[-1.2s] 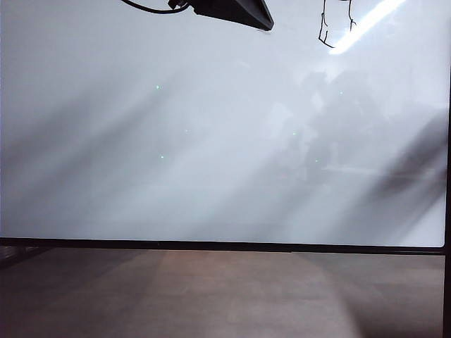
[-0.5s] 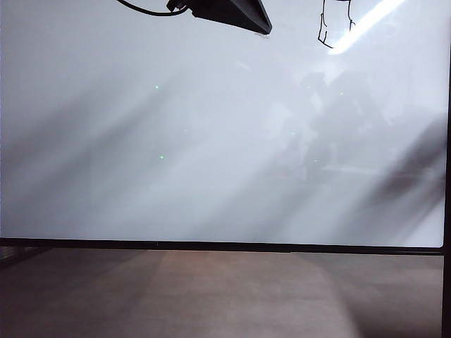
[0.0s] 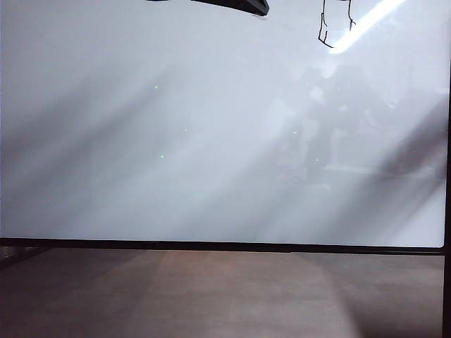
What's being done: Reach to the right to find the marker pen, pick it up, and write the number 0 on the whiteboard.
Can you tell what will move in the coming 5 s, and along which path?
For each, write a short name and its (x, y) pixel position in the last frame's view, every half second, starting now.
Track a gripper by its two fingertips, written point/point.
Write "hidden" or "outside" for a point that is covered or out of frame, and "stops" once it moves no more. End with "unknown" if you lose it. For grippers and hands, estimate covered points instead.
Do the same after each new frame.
robot's left gripper: (267, 12)/(267, 12) (266, 8)/(266, 8) (265, 10)/(265, 10) (263, 14)/(263, 14) (262, 19)/(262, 19) (262, 19)/(262, 19) (259, 12)/(259, 12) outside outside (38, 2)/(38, 2) (54, 103)/(54, 103)
robot's right gripper: outside outside outside outside outside outside outside outside outside outside (412, 64)/(415, 66)

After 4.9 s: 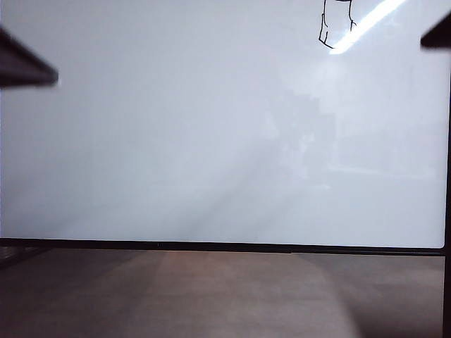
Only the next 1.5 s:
robot's left gripper: (54, 80)/(54, 80) (46, 178)/(46, 178) (46, 185)/(46, 185) outside
robot's right gripper: (418, 43)/(421, 45) (408, 137)/(411, 139) (417, 161)/(420, 162) (417, 156)/(420, 158)

